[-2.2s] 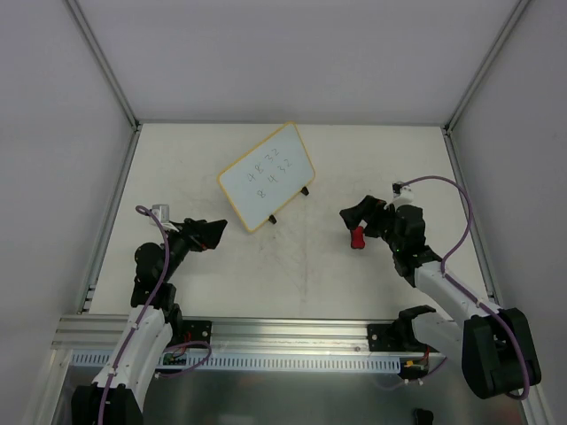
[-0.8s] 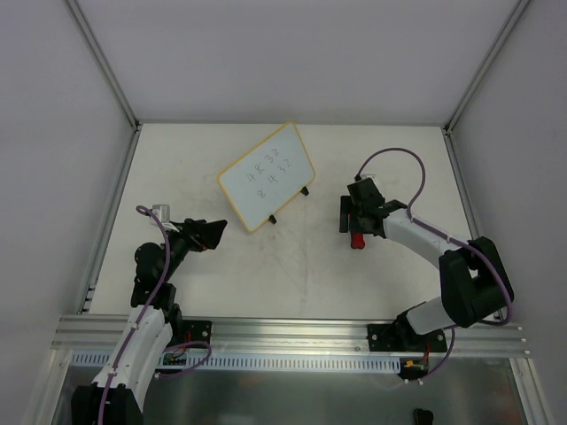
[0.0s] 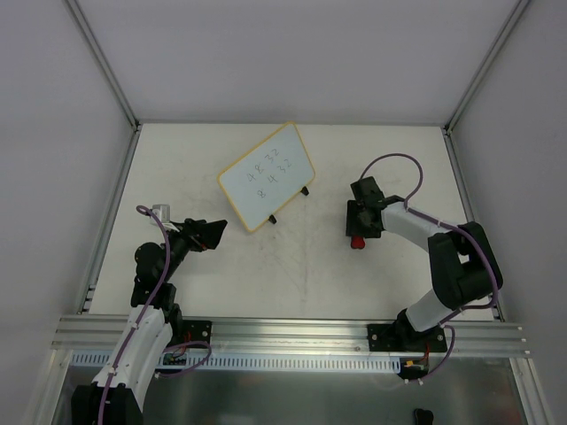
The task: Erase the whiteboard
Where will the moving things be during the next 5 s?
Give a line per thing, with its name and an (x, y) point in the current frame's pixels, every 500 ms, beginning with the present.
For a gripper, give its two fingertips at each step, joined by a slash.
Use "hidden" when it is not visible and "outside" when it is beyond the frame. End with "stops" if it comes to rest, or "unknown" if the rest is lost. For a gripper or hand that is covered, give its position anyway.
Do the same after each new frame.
red eraser: (357, 237) (356, 236) (350, 230) (326, 204) (287, 185) (260, 179) (254, 176) (251, 177) (248, 176) (254, 185) (261, 195)
left gripper: (227, 221)/(206, 220) (227, 221)/(206, 220) (227, 221)/(206, 220) (226, 219)/(206, 218) (229, 205)/(210, 203) (233, 192)/(216, 189) (235, 191)/(221, 188) (237, 192)/(227, 189) (236, 192)/(232, 189) stops
right gripper: (349, 236)/(367, 237) (350, 235)/(363, 236) (344, 229)/(357, 230) (323, 201)/(332, 205) (287, 182)/(291, 189) (261, 176)/(262, 184) (255, 173)/(256, 182) (252, 174)/(254, 182) (249, 174)/(251, 182) (255, 182)/(257, 190) (262, 192)/(265, 199)

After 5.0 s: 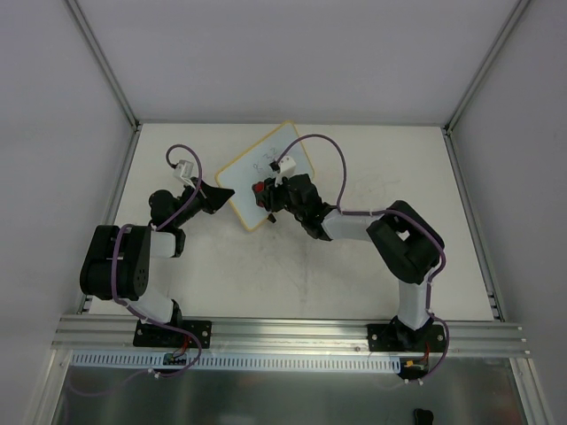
red eraser: (261, 195) (270, 188) (292, 165) (290, 158) (260, 176) (263, 168) (276, 150) (274, 148) (259, 167) (249, 196) (299, 208)
right gripper: (262, 192)/(265, 199) (270, 184)/(274, 191) (293, 161)/(297, 168) (290, 154)/(295, 161) (260, 173)/(264, 180) (262, 165)/(266, 172) (276, 147)/(280, 154) (273, 145)/(278, 152) (259, 163)/(263, 171) (249, 192)/(252, 199) (297, 204)/(305, 209)

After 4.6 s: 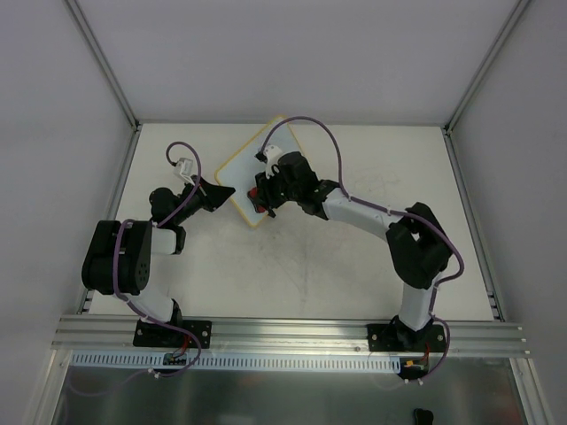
red eraser: (257, 200) (309, 210) (333, 228) (341, 237) stops
left gripper: (236, 190)/(233, 188) (236, 190)/(234, 188) (237, 192)/(232, 188) (238, 193)/(229, 190) (239, 195)/(224, 190) (234, 198)/(213, 193) (222, 206)/(198, 202) (215, 218)/(187, 218) (213, 219)/(184, 220) stops
right gripper: (257, 197)/(261, 203) (306, 206)/(315, 210) (328, 225)/(340, 226) (333, 235)/(351, 234) (334, 231)/(354, 229) (346, 230)/(365, 230) (363, 232)/(382, 235) (374, 237)/(392, 243) (380, 242)/(396, 248) (382, 238)/(396, 243) (383, 233)/(396, 237)

